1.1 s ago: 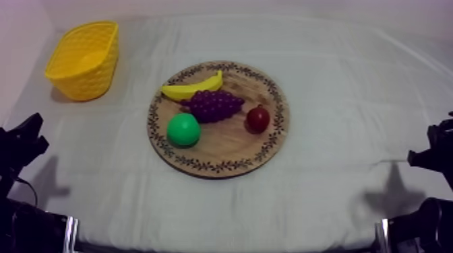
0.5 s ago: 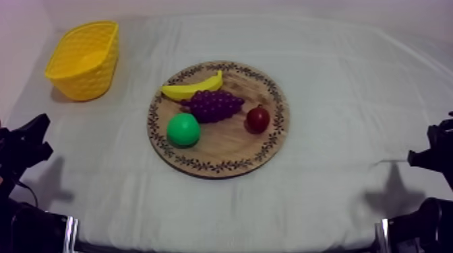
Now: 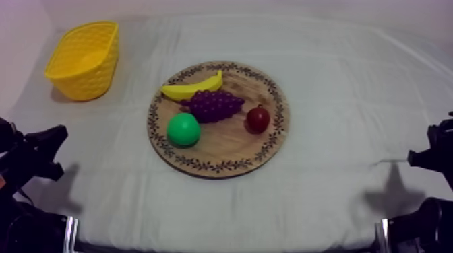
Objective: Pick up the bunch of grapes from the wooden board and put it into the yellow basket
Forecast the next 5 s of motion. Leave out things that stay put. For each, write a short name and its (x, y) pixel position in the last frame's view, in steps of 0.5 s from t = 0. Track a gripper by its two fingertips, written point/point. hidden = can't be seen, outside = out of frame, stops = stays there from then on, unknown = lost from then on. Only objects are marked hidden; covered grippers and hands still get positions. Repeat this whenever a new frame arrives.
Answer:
robot's left gripper: (65, 135)/(65, 135) (61, 110)/(61, 110) (81, 58)/(81, 58) (148, 50)/(148, 50) (194, 73)/(195, 77) (197, 70)/(205, 96) (203, 73)/(214, 111) (212, 87)/(221, 125) (214, 90)/(224, 126) (210, 99)/(219, 126) (210, 97)/(218, 122)

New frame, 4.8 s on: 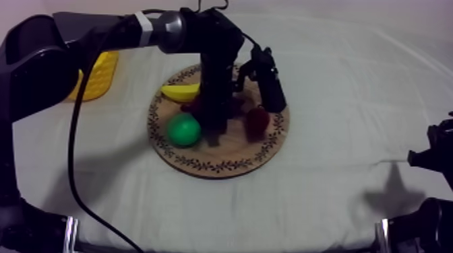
purple bunch of grapes: (213, 107) (213, 88) (201, 44) (153, 15) (103, 14) (76, 22) (86, 42) (91, 64) stops
robot's left gripper: (210, 100)/(218, 125) (211, 83)/(220, 109) (200, 42)/(214, 67) (146, 9)/(165, 24) (79, 10)/(100, 15) (70, 28)/(92, 29) (77, 52)/(102, 51) (67, 49)/(97, 44) (62, 33)/(75, 30) (44, 63)/(45, 62) (41, 111)/(41, 111)

